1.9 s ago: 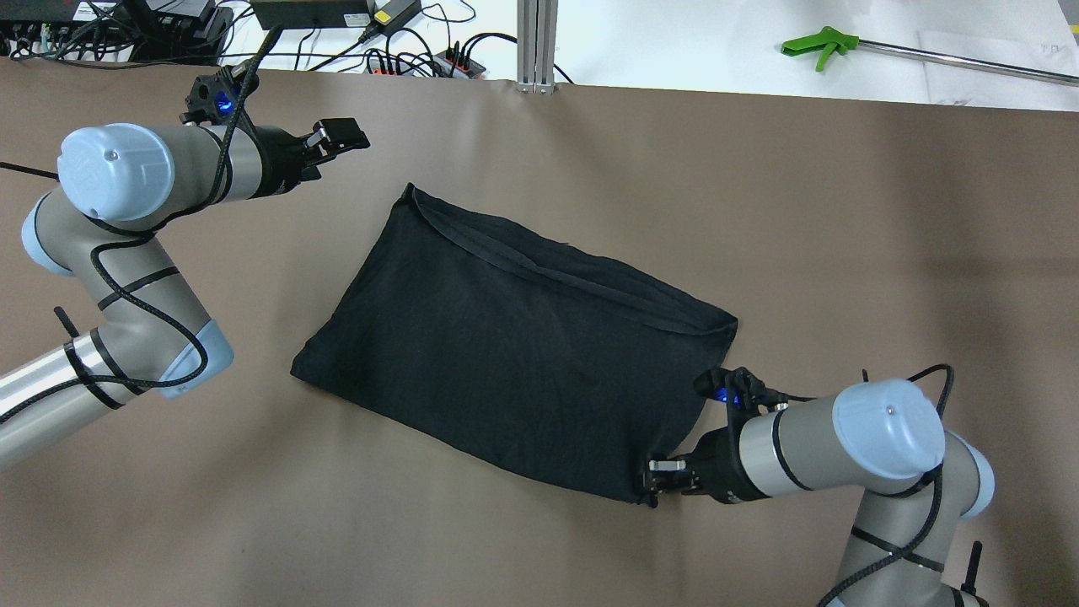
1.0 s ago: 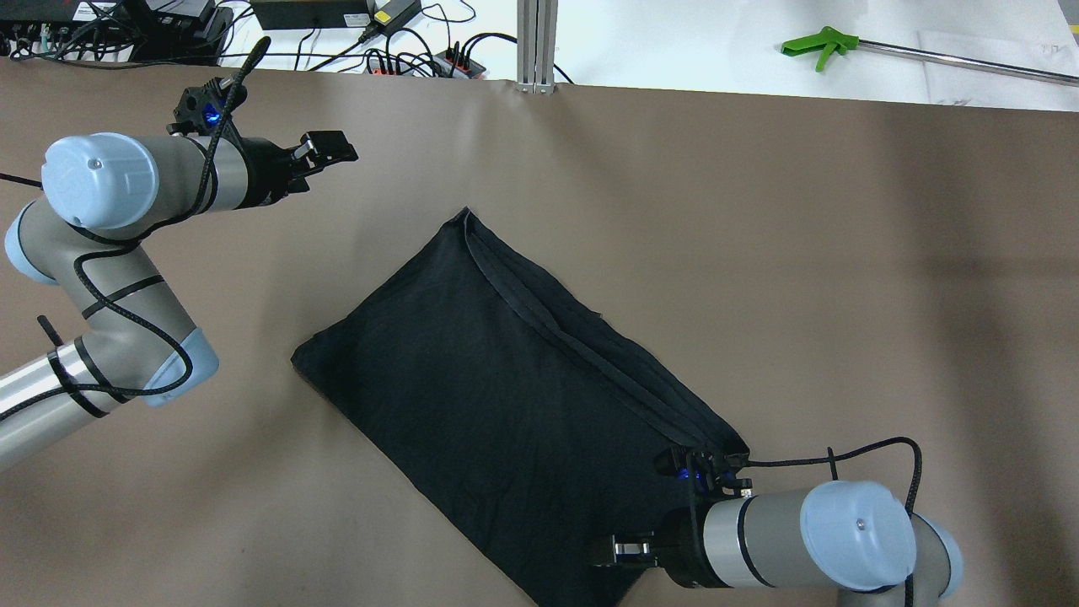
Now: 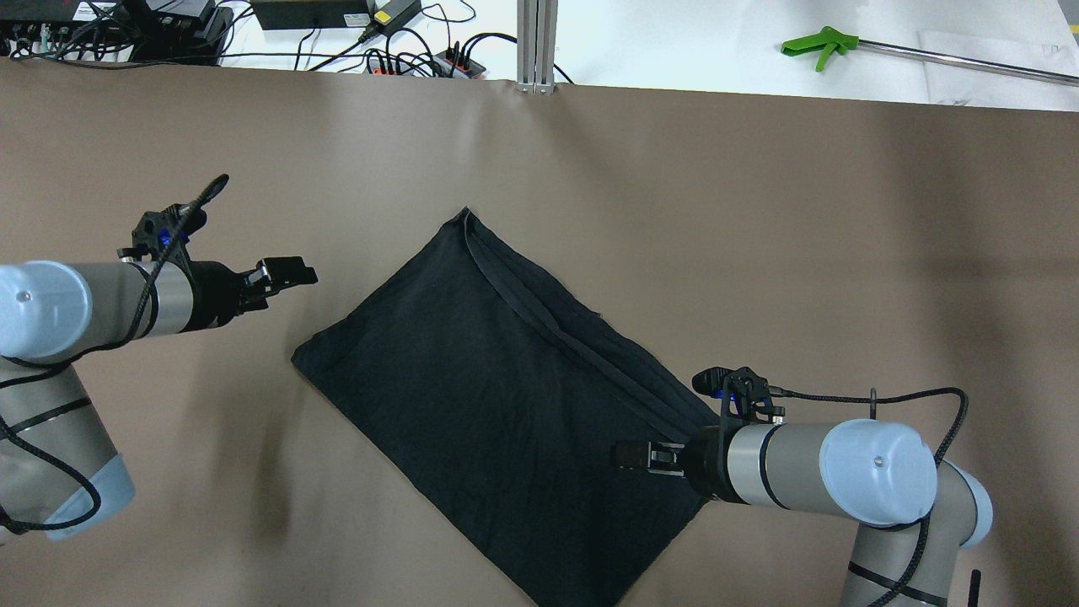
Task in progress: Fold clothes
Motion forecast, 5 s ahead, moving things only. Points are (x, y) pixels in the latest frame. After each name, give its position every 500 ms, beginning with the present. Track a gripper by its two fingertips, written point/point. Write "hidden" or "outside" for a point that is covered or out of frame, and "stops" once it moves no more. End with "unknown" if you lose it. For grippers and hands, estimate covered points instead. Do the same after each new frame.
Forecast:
black folded garment: (514, 406) (514, 406) (514, 406) (516, 406) (520, 403) (525, 391) (530, 363) (539, 354) stops
robot's left gripper: (268, 298)/(314, 274) (287, 338)/(331, 317) (292, 353)/(335, 335) (318, 358)/(332, 352) (331, 351)/(334, 350) (360, 261)/(364, 260) (430, 195)/(433, 194) (450, 179)/(453, 177) (446, 167)/(454, 164) (428, 129)/(472, 110) (386, 144)/(438, 124)
robot's right gripper: (614, 454)/(668, 463) (617, 443)/(671, 453) (615, 438)/(669, 448) (616, 436)/(670, 447) (617, 436)/(671, 447) (618, 435)/(672, 446) (620, 433)/(674, 444) (622, 432)/(676, 443) (630, 423)/(684, 435) (633, 386)/(690, 395) (631, 345)/(691, 337)

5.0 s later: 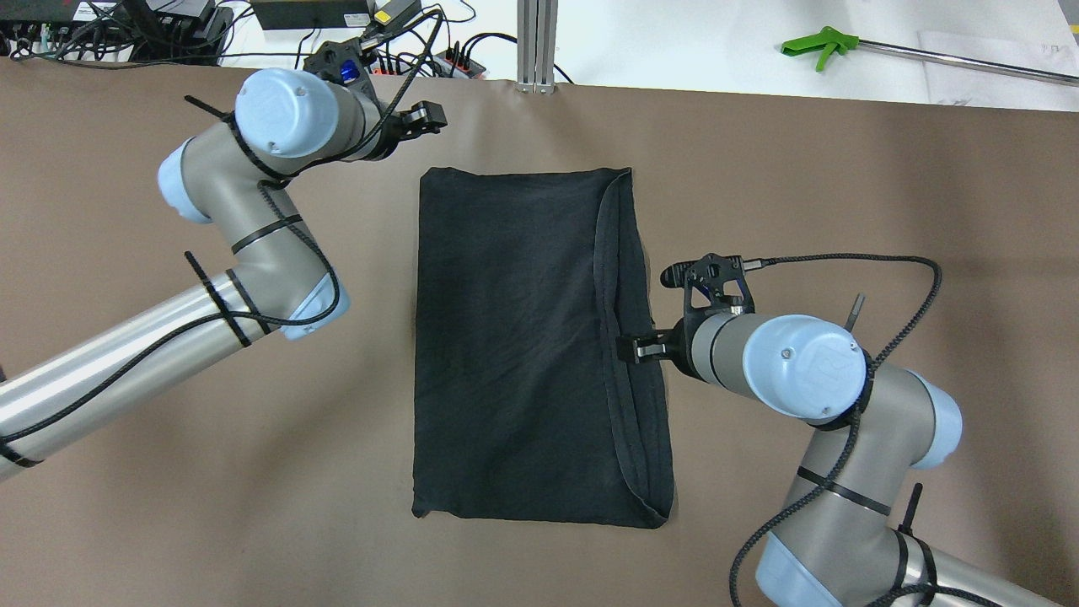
robot's left gripper: (382, 146)/(434, 127) (341, 166)/(394, 149) (334, 170)/(387, 152) (334, 169)/(387, 152) (333, 168)/(386, 151) (336, 170)/(388, 153) (339, 169)/(391, 152) (341, 168)/(394, 151) (347, 167)/(399, 150) stops
robot's right gripper: (630, 340)/(690, 332) (603, 251)/(661, 244) (583, 203)/(635, 199) (584, 203)/(630, 199) (582, 210)/(626, 206) (587, 210)/(613, 207) (594, 210)/(613, 207) (602, 210)/(613, 209) (630, 200)/(630, 200) (656, 204)/(657, 204) (631, 211)/(671, 202)

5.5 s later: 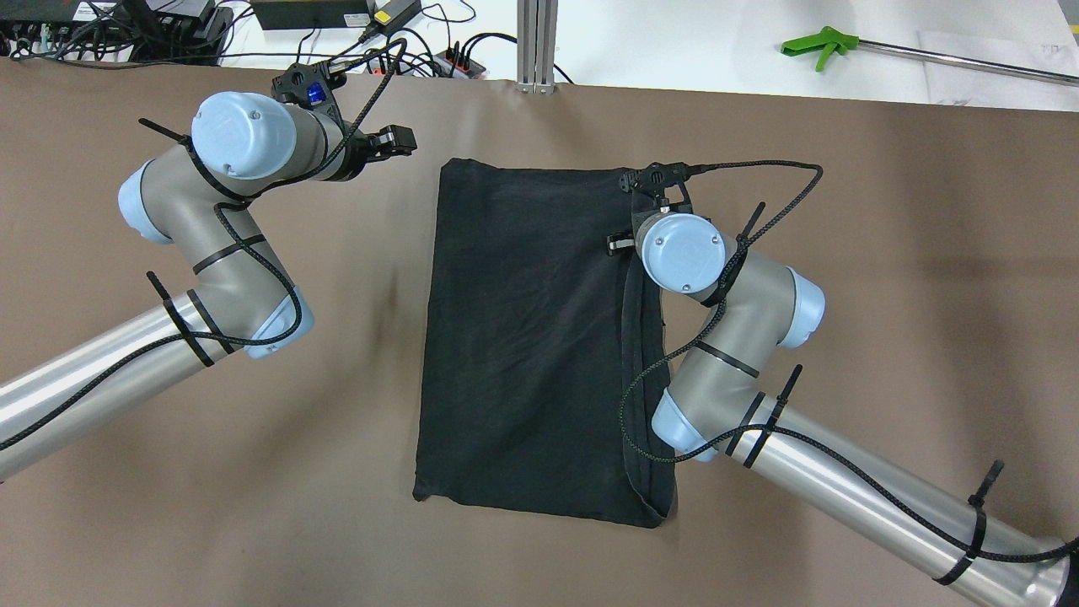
black folded garment: (546, 344) (546, 344) (548, 344) (565, 343) stops
robot's left gripper: (354, 166)/(406, 149) (356, 167)/(408, 150) (358, 167)/(410, 150) (362, 167)/(414, 149) (369, 174)/(421, 157) (373, 177)/(425, 159) stops
robot's right gripper: (626, 236)/(679, 227) (624, 255)/(676, 247) (646, 265)/(696, 258) (687, 278)/(738, 273) (680, 284)/(734, 279) (668, 279)/(722, 275) (661, 273)/(714, 273) (691, 300)/(745, 300) (724, 332)/(782, 331) (682, 329)/(741, 331) (661, 330)/(718, 332)

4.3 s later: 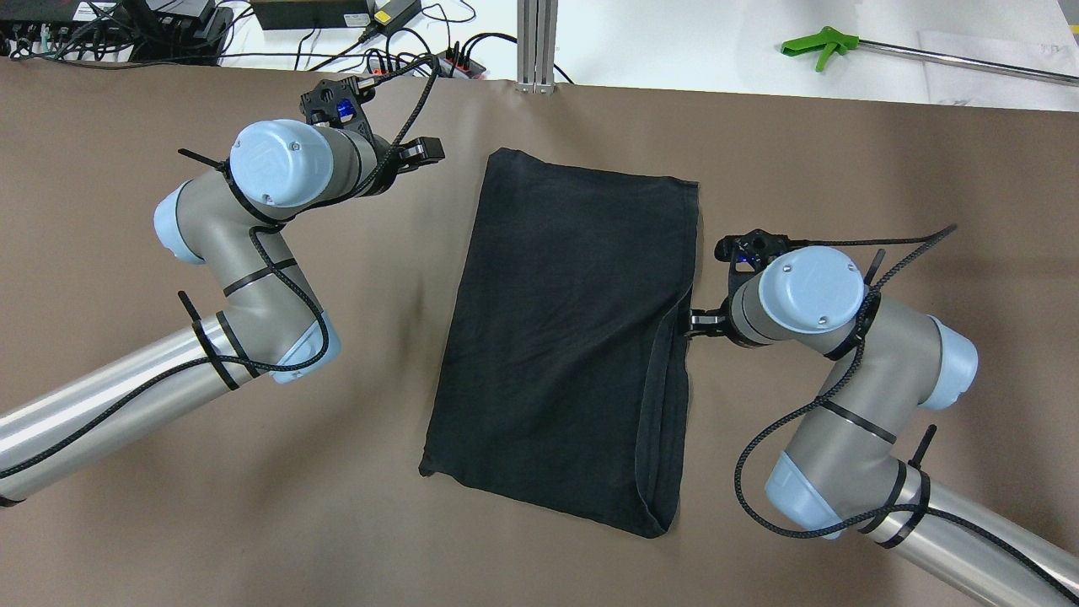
robot's right gripper: (698, 330)/(757, 330) (667, 330)/(724, 332) (656, 327)/(712, 328) (659, 329)/(714, 330) (658, 330)/(713, 331) (665, 332)/(721, 333) (681, 342)/(738, 343) (689, 351)/(746, 351) (661, 341)/(720, 343) (615, 341)/(670, 365) (620, 395)/(672, 428)

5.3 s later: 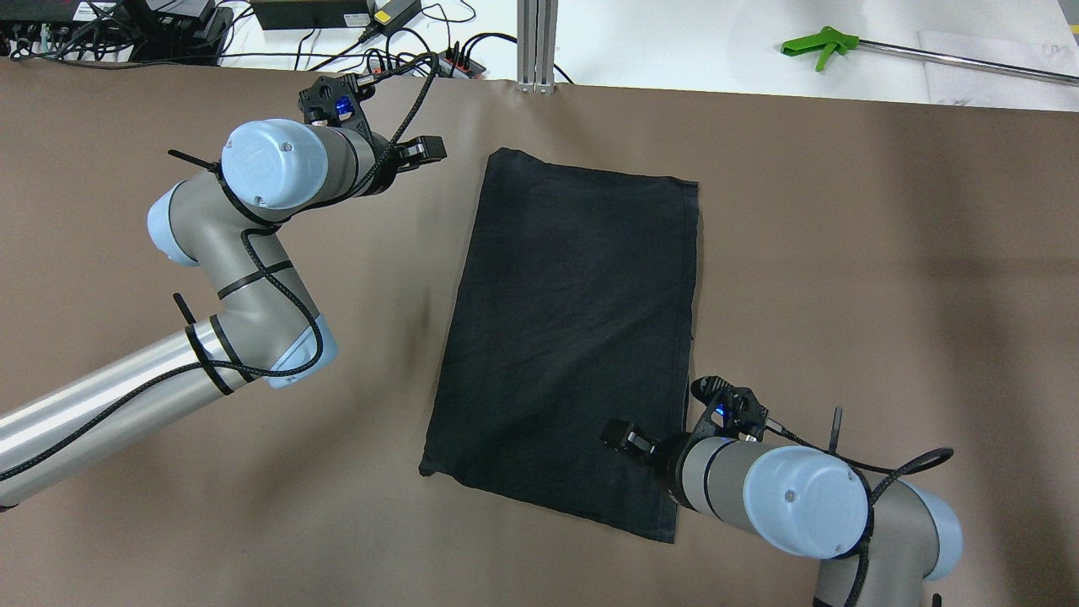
robot's left gripper: (382, 171)/(435, 154) (380, 171)/(433, 154) (379, 172)/(432, 155) (377, 171)/(430, 155) (377, 170)/(430, 154) (397, 189)/(449, 166) (386, 311)/(433, 283) (373, 398)/(416, 374) (389, 432)/(434, 411) (407, 444)/(453, 424) (412, 462)/(458, 443)
robot's right gripper: (613, 435)/(665, 469) (608, 459)/(659, 490) (597, 462)/(646, 492) (580, 464)/(606, 480) (583, 455)/(590, 459) (581, 457)/(587, 461) (580, 459)/(586, 463) (582, 458)/(588, 462) stops

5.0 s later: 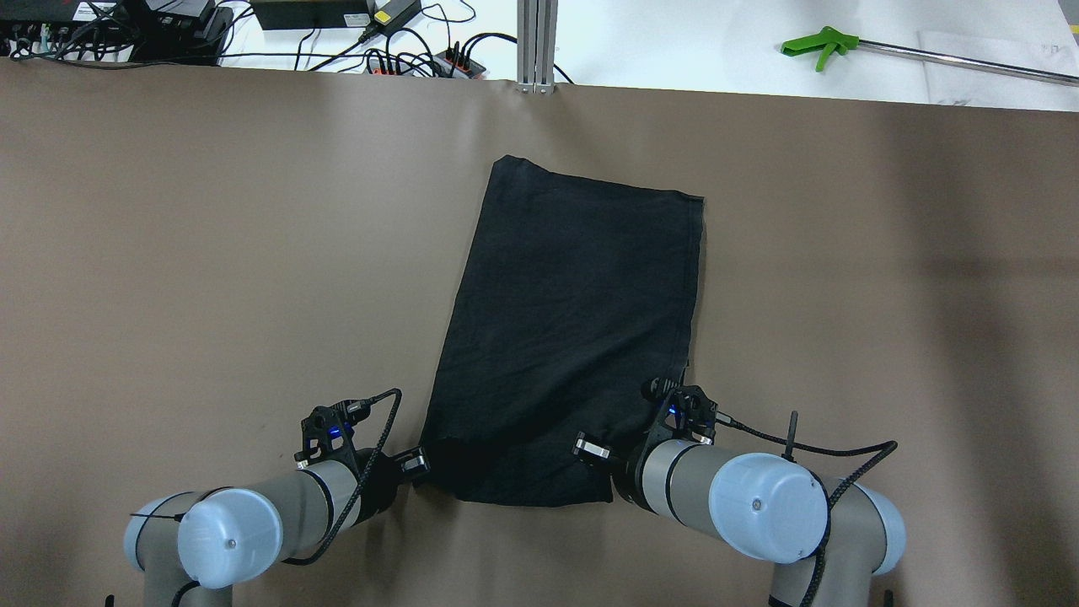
black folded garment: (566, 344) (568, 342) (570, 347) (573, 384) (573, 427) (573, 372) (575, 352) (575, 345) stops
robot's left gripper: (412, 463)/(458, 444) (426, 457)/(454, 446) (447, 455)/(449, 454) (455, 467)/(457, 467) (465, 508)/(467, 507) (460, 408)/(462, 407) (469, 311)/(471, 310) (463, 292)/(465, 291) (459, 280)/(481, 263) (386, 209)/(431, 167) (332, 168)/(379, 125)
robot's right gripper: (583, 450)/(590, 453) (585, 446)/(592, 449) (585, 447)/(591, 450) (609, 485)/(616, 488) (625, 529)/(633, 532) (636, 414)/(642, 417) (644, 349)/(650, 352) (640, 319)/(646, 322) (626, 303)/(663, 322) (604, 298)/(656, 325) (568, 356)/(626, 375)

